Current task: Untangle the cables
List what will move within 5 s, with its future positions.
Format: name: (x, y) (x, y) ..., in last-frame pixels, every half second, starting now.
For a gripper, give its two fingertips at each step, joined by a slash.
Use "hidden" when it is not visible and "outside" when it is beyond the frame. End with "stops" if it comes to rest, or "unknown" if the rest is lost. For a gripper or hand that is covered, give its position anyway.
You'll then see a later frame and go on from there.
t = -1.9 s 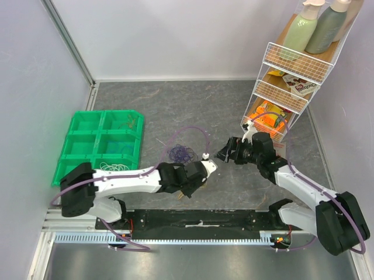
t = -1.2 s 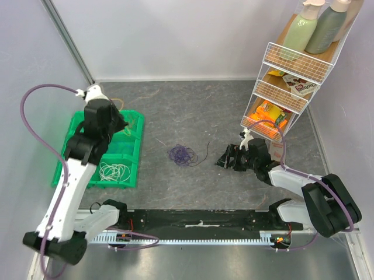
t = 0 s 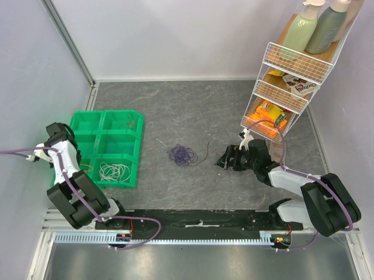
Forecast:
robot's left gripper: (75, 169)/(75, 169) (73, 166)/(73, 166) (84, 159)/(84, 159) (73, 168)/(74, 156) (151, 138)/(161, 133) (172, 155)/(182, 153) (168, 158)/(179, 157) (172, 160)/(183, 160) (188, 163)/(198, 165) (200, 161)/(210, 167) (209, 159)/(209, 159)
robot's right gripper: (216, 163)/(227, 163) (215, 163)/(227, 163) (215, 163)/(227, 163) (215, 163)/(227, 163) (213, 162)/(224, 162) (203, 151)/(209, 152) (209, 146)/(215, 147) (207, 144)/(207, 144) (212, 153)/(212, 153) (208, 146)/(208, 146) (212, 143)/(217, 143)

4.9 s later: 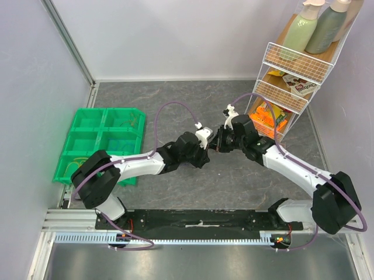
black cable: hidden (195, 143) (195, 142) (187, 133) (174, 111) (165, 96) (174, 121) (176, 156) (166, 173) (166, 174) (168, 175)
purple cable: hidden (191, 158) (194, 174) (182, 155) (186, 154) (191, 152) (200, 147) (204, 146) stops
purple cable bundle: hidden (191, 159) (194, 174) (182, 156) (186, 154) (191, 152) (200, 148) (204, 146) stops
robot's left gripper: (209, 160)/(209, 160) (208, 131)/(208, 131) (205, 119)/(205, 119) (200, 114)/(200, 114) (193, 98)/(193, 98) (132, 76)/(132, 76) (179, 93)/(179, 93) (181, 138)/(181, 138) (175, 155)/(175, 155) (166, 161)/(177, 162) (162, 167)/(181, 167)
robot's right gripper: (208, 146)/(208, 146) (219, 142)/(232, 140) (195, 163)/(202, 160) (206, 159)/(218, 154) (189, 163)/(199, 159) (202, 148)/(208, 148) (216, 142)/(225, 142) (217, 153)/(227, 153) stops

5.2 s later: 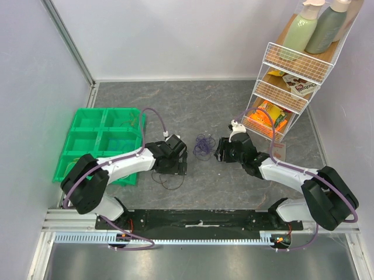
black cable: (168, 177) (157, 159) (146, 141) (130, 125) (111, 128) (92, 130) (84, 137) (85, 142) stops
robot's left gripper: (165, 172)/(183, 173) (177, 168)/(188, 169) (177, 164)/(177, 164) (123, 106)/(123, 106) (85, 67)/(85, 67) (58, 70)/(58, 70) (66, 112)/(66, 112) (73, 133)/(75, 129) (105, 124)/(113, 113) (191, 143)/(197, 142) (202, 150)/(202, 150)

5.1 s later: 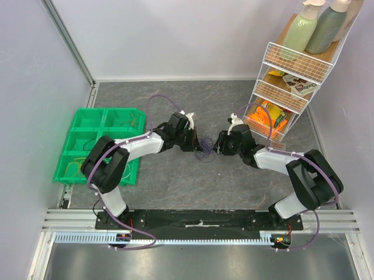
purple cable: (205, 148) (205, 153) (206, 151) (207, 147) (207, 143) (215, 138) (217, 142) (214, 143) (208, 143) (203, 133) (201, 117)
purple cable bundle: (205, 149) (205, 154) (206, 154) (206, 152) (206, 149) (215, 143) (218, 146) (215, 154) (208, 166) (206, 177) (227, 159)
robot's left gripper: (202, 150)/(202, 150) (203, 155)/(203, 155) (205, 156)/(205, 156) (191, 160)/(198, 160) (192, 144)/(200, 147) (205, 130)/(210, 135) (215, 132)/(215, 132) (212, 138)/(212, 138) (207, 138)/(207, 138) (198, 105)/(198, 105) (190, 94)/(190, 94)
robot's right gripper: (213, 148)/(220, 148) (211, 139)/(219, 139) (212, 144)/(212, 144) (215, 129)/(215, 129) (215, 109)/(215, 109) (214, 105)/(214, 105) (214, 107)/(214, 107) (219, 124)/(229, 122) (206, 166)/(214, 159) (199, 166)/(201, 165) (226, 145)/(226, 145)

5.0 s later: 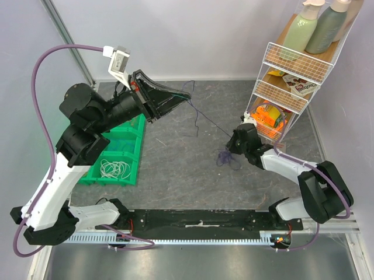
purple cable: (200, 117) (159, 94) (170, 116) (177, 118) (185, 120) (187, 132) (192, 127) (192, 138) (185, 133) hidden hidden
robot's left gripper: (189, 94)/(189, 94) (152, 76)/(152, 76) (167, 91)/(167, 91) (180, 103)/(180, 103) (185, 107)/(185, 107) (186, 111)/(186, 111) (170, 132)/(180, 135) (192, 138)/(197, 140) (188, 134)/(188, 134) (113, 82)/(113, 82) (77, 66)/(77, 66)
robot's right gripper: (227, 145)/(227, 145) (234, 152)/(243, 153) (215, 141)/(230, 136) (203, 131)/(214, 119) (183, 135)/(188, 123) (183, 124)/(183, 124) (184, 123)/(184, 123) (186, 128)/(186, 128) (185, 126)/(192, 130) (208, 137)/(221, 135) (207, 161)/(218, 158)

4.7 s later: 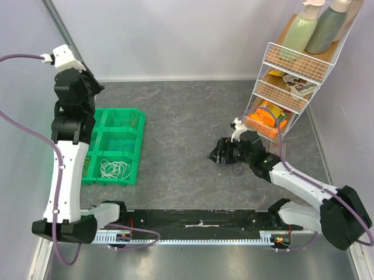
robot's left gripper: (91, 74)/(91, 74) (77, 65)/(77, 65) (78, 72)/(78, 72) (84, 93)/(84, 93) (90, 111)/(90, 111) (91, 120)/(91, 120) (91, 122)/(91, 122) (91, 126)/(96, 114) (154, 129)/(163, 124) (205, 151)/(212, 150) (217, 154)/(221, 154)
robot's right gripper: (208, 156)/(220, 154) (207, 163)/(219, 160) (206, 162)/(218, 158) (207, 161)/(219, 158) (207, 161)/(219, 158) (207, 161)/(219, 159) (207, 161)/(219, 159) (207, 161)/(219, 159) (210, 160)/(222, 158) (234, 148)/(246, 149) (235, 155)/(245, 156)

